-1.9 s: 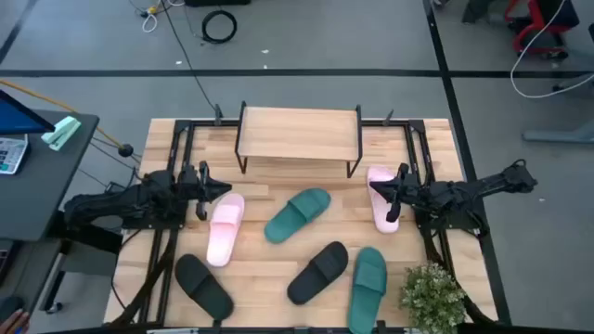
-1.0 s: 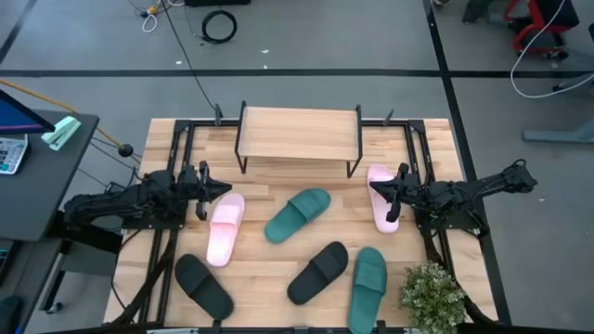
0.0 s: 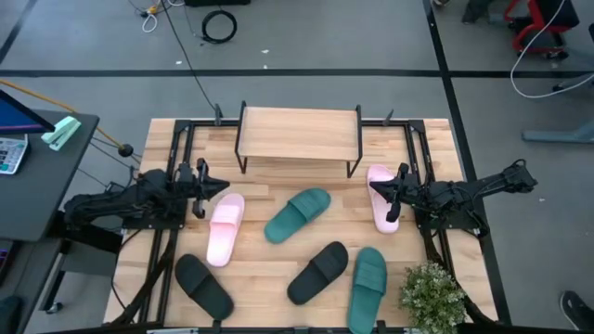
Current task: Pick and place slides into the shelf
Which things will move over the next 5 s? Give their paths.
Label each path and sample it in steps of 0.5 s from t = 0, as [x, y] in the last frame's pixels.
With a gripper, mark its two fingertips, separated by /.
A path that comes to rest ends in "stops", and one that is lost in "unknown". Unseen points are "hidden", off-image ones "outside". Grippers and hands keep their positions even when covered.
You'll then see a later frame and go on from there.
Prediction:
pink slide sandal: [225, 229] [225, 229] [225, 229] [225, 229] [225, 229] [226, 226] [232, 214] [238, 214] [254, 149] [259, 123] [253, 127]
robot's left gripper: [230, 183]/[230, 185] [216, 182]/[215, 188] [239, 194]/[238, 204] [218, 201]/[219, 211] [222, 210]/[223, 223] [226, 207]/[228, 218] [226, 196]/[227, 198] [238, 191]/[238, 192] [253, 121]/[253, 121] [258, 106]/[259, 107] [252, 108]/[252, 109]

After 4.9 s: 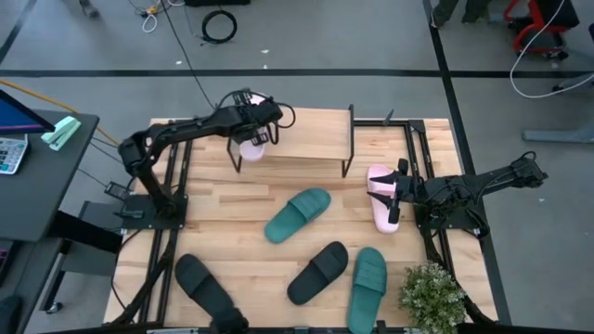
pink slide sandal: [253, 127] [251, 126] [249, 126] [245, 128] [245, 128] [245, 128] [245, 128] [245, 128] [245, 128] [245, 128] [212, 133]
pink slide sandal: [382, 199] [382, 199] [382, 199] [382, 199] [382, 199] [382, 199] [382, 199] [382, 199] [382, 199] [373, 197] [350, 167]
wooden shelf with black metal legs: [292, 135] [290, 135] [289, 135] [286, 135] [286, 135] [286, 135] [286, 135] [286, 135] [286, 135] [286, 135] [255, 151]
green slide sandal: [297, 215] [297, 215] [297, 215] [297, 215] [297, 215] [297, 215] [297, 215] [297, 215] [297, 215] [297, 215] [287, 226]
robot's left gripper: [254, 109]/[254, 110] [249, 107]/[249, 108] [247, 106]/[248, 107] [243, 107]/[244, 111] [244, 108]/[246, 117] [247, 113]/[248, 125] [256, 110]/[262, 123] [250, 106]/[257, 120] [248, 107]/[254, 120] [245, 108]/[248, 117] [212, 95]/[218, 102]
robot's right gripper: [366, 193]/[369, 180] [366, 193]/[369, 180] [366, 193]/[369, 180] [366, 193]/[369, 180] [364, 196]/[367, 183] [370, 199]/[372, 187] [364, 204]/[367, 191] [379, 205]/[384, 193] [379, 194]/[384, 183] [383, 182]/[383, 181] [342, 156]/[342, 156]

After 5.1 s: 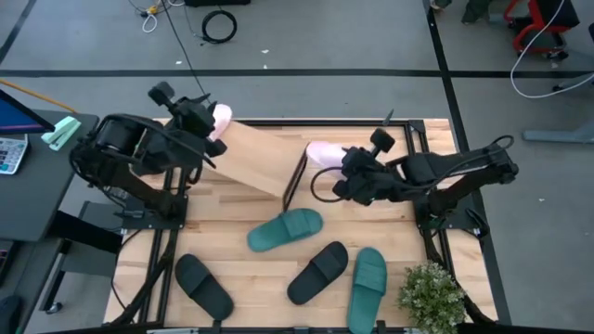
pink slide sandal: [344, 160] [338, 170] [324, 168] [324, 167] [325, 167] [325, 166] [329, 160] [331, 156] [320, 158] [302, 161] [278, 143]
wooden shelf with black metal legs: [247, 155] [246, 156] [246, 156] [246, 156] [246, 156] [248, 150] [250, 139] [251, 133] stops
robot's left gripper: [210, 95]/[216, 102] [224, 117]/[228, 124] [237, 157]/[239, 162] [253, 196]/[253, 197] [259, 201]/[259, 202] [270, 192]/[270, 192] [280, 160]/[280, 160] [286, 168]/[287, 170] [278, 174]/[280, 180] [242, 114]/[244, 119] [219, 105]/[221, 109]
robot's right gripper: [342, 149]/[342, 149] [333, 158]/[333, 158] [318, 159]/[318, 158] [318, 158]/[319, 157] [319, 156]/[320, 155] [320, 155]/[320, 155] [327, 145]/[328, 144] [329, 143]/[329, 142] [327, 145]/[327, 144] [306, 140]/[306, 139] [268, 125]/[268, 125]

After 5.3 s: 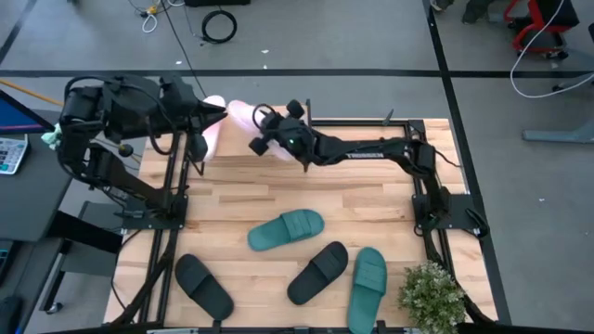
robot's left gripper: [226, 110]/[228, 114] [228, 111]/[229, 115] [224, 116]/[226, 120] [224, 117]/[225, 120] [223, 118]/[224, 120] [221, 121]/[222, 123] stops
robot's right gripper: [260, 113]/[260, 112] [251, 113]/[251, 112] [247, 112]/[249, 111] [245, 119]/[251, 113] [248, 128]/[253, 121] [257, 115]/[262, 107] [251, 122]/[255, 113] [249, 125]/[253, 116] [281, 118]/[281, 117] [283, 129]/[283, 129] [288, 132]/[288, 132]

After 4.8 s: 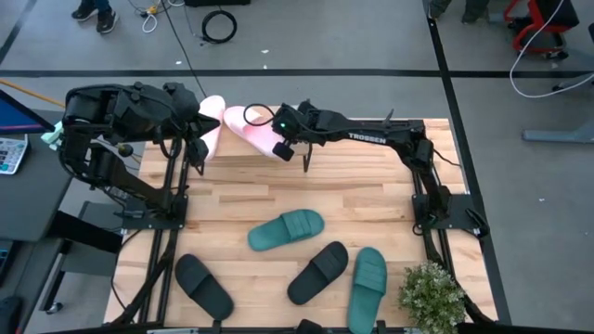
robot's right gripper: [286, 131]/[286, 131] [288, 135]/[288, 135] [273, 142]/[273, 142] [278, 136]/[278, 136] [287, 147]/[287, 147] [281, 147]/[281, 147] [276, 148]/[276, 148] [259, 147]/[259, 147] [265, 138]/[265, 138] [265, 145]/[265, 145] [257, 139]/[257, 139]

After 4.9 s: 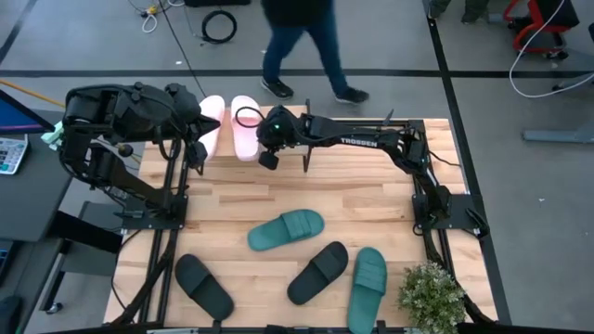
robot's left gripper: [220, 123]/[221, 125] [220, 123]/[221, 125] [220, 123]/[221, 125] [220, 123]/[221, 125] [220, 123]/[221, 125] [220, 123]/[221, 125] [220, 123]/[221, 125] [225, 129]/[225, 130] [237, 131]/[239, 137] [240, 122]/[242, 128] [232, 115]/[234, 123]
robot's right gripper: [258, 141]/[258, 141] [253, 136]/[253, 136] [245, 131]/[245, 131] [273, 122]/[273, 122] [269, 122]/[269, 122] [257, 126]/[257, 126] [248, 123]/[248, 123] [254, 121]/[254, 121] [298, 139]/[299, 134] [312, 143]/[315, 133] [314, 136]/[317, 127]

